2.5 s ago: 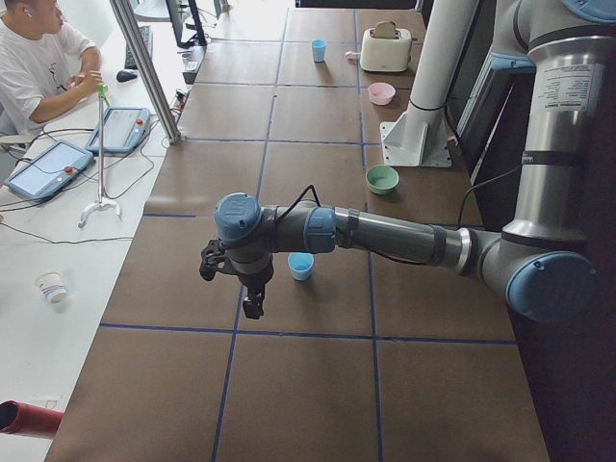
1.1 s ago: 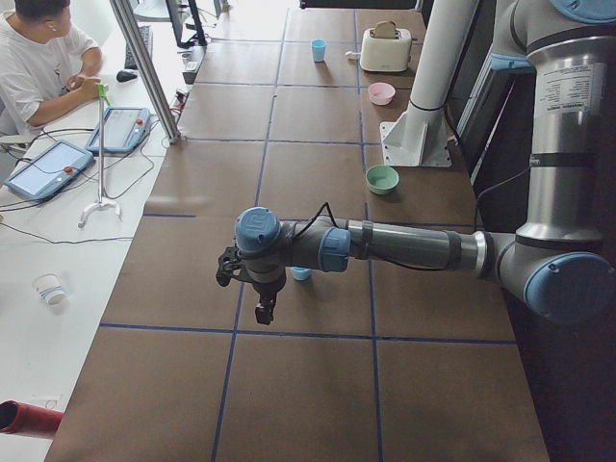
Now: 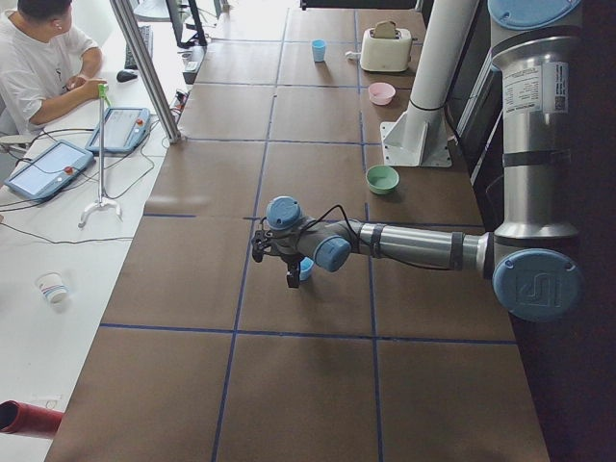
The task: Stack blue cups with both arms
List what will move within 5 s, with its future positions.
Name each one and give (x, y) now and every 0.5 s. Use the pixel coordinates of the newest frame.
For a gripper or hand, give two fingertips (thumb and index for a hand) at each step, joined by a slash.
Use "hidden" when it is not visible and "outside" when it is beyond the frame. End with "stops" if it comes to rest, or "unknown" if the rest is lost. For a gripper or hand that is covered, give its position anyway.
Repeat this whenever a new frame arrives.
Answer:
light blue cup: (300, 266) (300, 266) (300, 230) (298, 170) (299, 132) (304, 133) (309, 134) stops
left gripper: (293, 288)/(294, 279) (297, 287)/(299, 276) (299, 247)/(300, 237) (297, 181)/(298, 174) (298, 139)/(298, 133) (304, 139)/(304, 133) (309, 139)/(309, 133) (303, 136)/(303, 131) (295, 136)/(296, 130) (289, 136)/(290, 130) (283, 139)/(284, 133)
right gripper: (304, 11)/(304, 8) (304, 11)/(304, 8) (304, 12)/(304, 9) (304, 12)/(304, 9) (304, 13)/(304, 10) (305, 15)/(305, 12) (305, 16)/(305, 13) (305, 24)/(305, 20) (311, 34)/(311, 30) (318, 44)/(318, 40) (314, 43)/(314, 40)
hand on the left: (75, 78)/(68, 85) (75, 78)/(68, 85) (75, 78)/(68, 85) (75, 78)/(68, 85) (75, 78)/(68, 85) (75, 78)/(68, 85) (75, 78)/(68, 85) (77, 77)/(70, 83) (77, 71)/(78, 76) (77, 64)/(89, 66) outside

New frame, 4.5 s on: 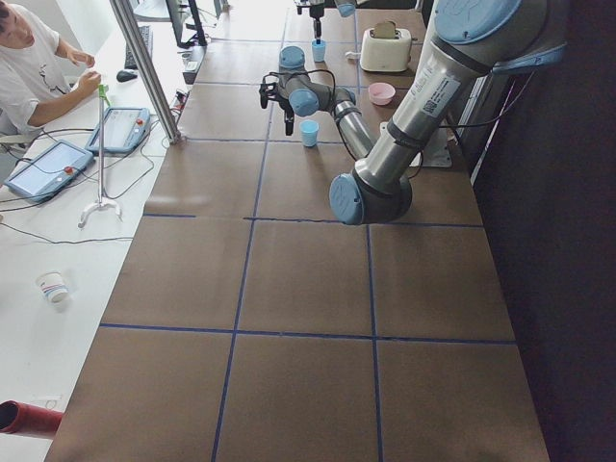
light blue cup: (319, 51) (314, 50) (309, 49) (306, 64) (303, 95) (305, 109) hidden hidden hidden (309, 130) (309, 130)
left gripper: (289, 136)/(290, 130) (283, 139)/(284, 133) (278, 142)/(278, 136) (274, 147)/(274, 141) (273, 154)/(273, 149) (272, 157)/(272, 151) (272, 157)/(272, 151) (272, 157)/(272, 151) (265, 177)/(266, 172) (257, 198)/(259, 192) (237, 249)/(242, 245)
right gripper: (319, 44)/(319, 40) (314, 44)/(314, 40) (309, 43)/(309, 39) (306, 57)/(306, 53) (303, 89)/(303, 84) (306, 102)/(305, 98) (308, 107)/(307, 103) (310, 111)/(309, 107) (303, 89)/(303, 85) (296, 67)/(298, 63) (292, 38)/(293, 34)

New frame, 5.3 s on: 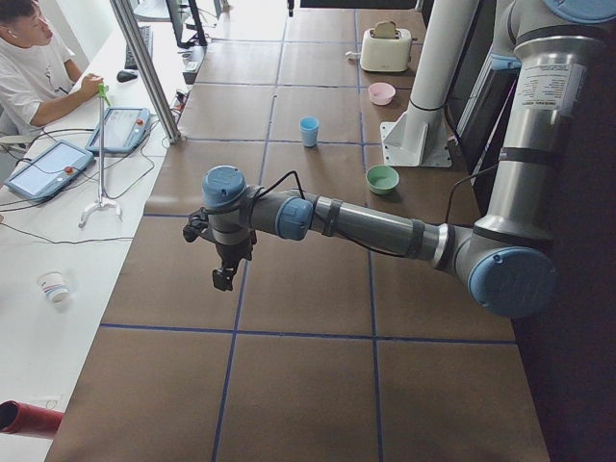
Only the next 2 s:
left gripper: (220, 290)/(228, 287) (229, 301)/(237, 297) (237, 310)/(244, 305) (243, 316)/(250, 311) (249, 321)/(256, 316)

